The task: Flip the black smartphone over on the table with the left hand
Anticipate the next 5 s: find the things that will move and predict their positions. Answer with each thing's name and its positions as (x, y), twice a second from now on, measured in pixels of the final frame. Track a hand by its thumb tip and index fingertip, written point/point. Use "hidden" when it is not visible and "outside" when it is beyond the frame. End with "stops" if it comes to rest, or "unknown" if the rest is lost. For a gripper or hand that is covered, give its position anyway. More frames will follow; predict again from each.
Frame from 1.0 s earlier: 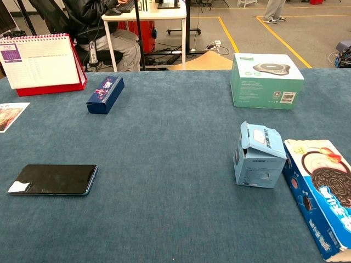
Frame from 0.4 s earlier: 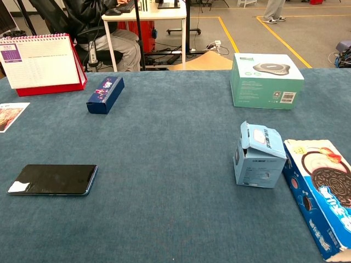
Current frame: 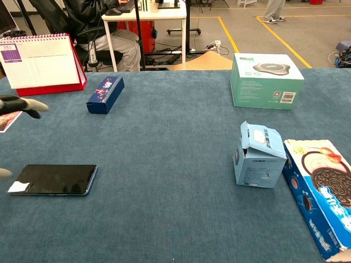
smartphone with black screen and light blue back: (54, 180) (54, 180) (54, 180) (54, 180) (53, 181) (56, 177) (90, 151) (106, 130) (107, 142) (89, 156) (75, 168)
left robot hand: (11, 174)/(48, 108) (71, 200)/(102, 146) (76, 198)/(101, 151) (76, 201)/(97, 156) (76, 202)/(92, 164) (80, 196)/(97, 162) (102, 161)/(110, 123) (108, 125)/(109, 86) (95, 123)/(96, 97) (90, 143)/(99, 110) (70, 143)/(78, 95)

